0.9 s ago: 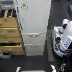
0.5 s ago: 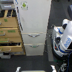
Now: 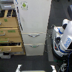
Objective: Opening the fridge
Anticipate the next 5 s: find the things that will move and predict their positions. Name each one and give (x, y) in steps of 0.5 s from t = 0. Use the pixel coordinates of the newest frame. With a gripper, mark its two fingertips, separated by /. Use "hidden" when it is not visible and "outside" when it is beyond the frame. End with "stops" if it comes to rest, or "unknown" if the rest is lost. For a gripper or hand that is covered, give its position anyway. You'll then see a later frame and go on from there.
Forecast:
left gripper: (21, 65)/(26, 71) (24, 57)/(28, 65) (24, 50)/(29, 57) (25, 45)/(29, 51) (24, 41)/(29, 46) (22, 36)/(28, 40) (20, 30)/(26, 32) (17, 25)/(24, 26) (17, 23)/(24, 24) (17, 21)/(24, 21) (16, 19)/(23, 20)

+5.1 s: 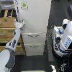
white fridge door: (33, 15) (33, 15) (33, 15) (33, 15) (33, 16) (32, 18) (34, 22) (41, 26) (50, 28) (56, 26) (60, 25)
left gripper: (16, 19)/(23, 20) (17, 19)/(22, 20) (19, 22)/(22, 22) (19, 23)/(22, 23) (20, 25)/(22, 25) (21, 32)/(23, 32) (24, 40)/(25, 41) (30, 44)/(31, 46) (39, 45)/(41, 49) (53, 46)/(57, 54) (52, 46)/(56, 58)

